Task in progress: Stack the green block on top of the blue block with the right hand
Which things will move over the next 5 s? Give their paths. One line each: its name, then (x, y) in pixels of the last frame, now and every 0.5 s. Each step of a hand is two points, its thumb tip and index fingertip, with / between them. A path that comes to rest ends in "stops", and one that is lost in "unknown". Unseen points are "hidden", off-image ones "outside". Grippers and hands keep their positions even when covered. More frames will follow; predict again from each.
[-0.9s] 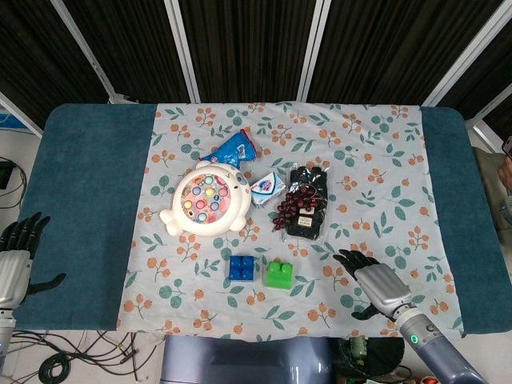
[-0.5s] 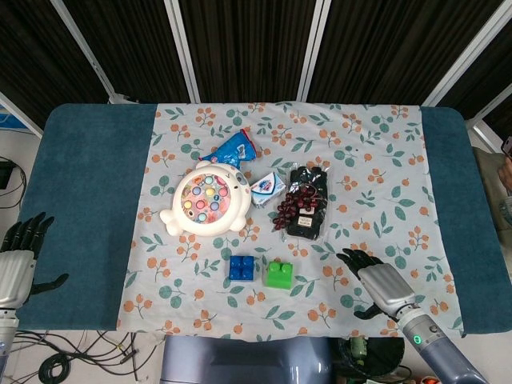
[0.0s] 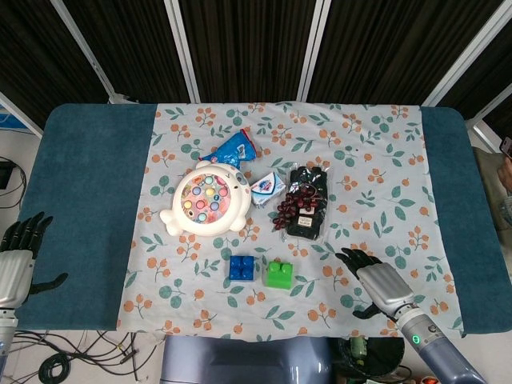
green block: (279, 275) (279, 275) (279, 275) (279, 275) (279, 276) (279, 278) (278, 279) (272, 264) (255, 257) (247, 255) (242, 257)
right robot hand: (353, 314)/(335, 254) (340, 310)/(322, 252) (307, 302)/(289, 248) (288, 296)/(272, 249) (284, 296)/(272, 260) (280, 294)/(271, 263) (276, 294)/(268, 264) (269, 279)/(262, 249) (254, 271)/(245, 242) (245, 271)/(237, 241) (240, 271)/(232, 242)

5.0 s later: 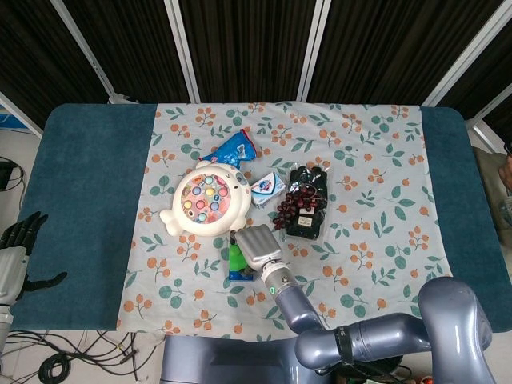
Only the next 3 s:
right robot hand: (240, 271)/(232, 242) (238, 270)/(230, 241) (241, 268)/(233, 240) (244, 269)/(235, 240) (248, 272)/(232, 225) (259, 270)/(239, 217) (329, 263)/(322, 205)

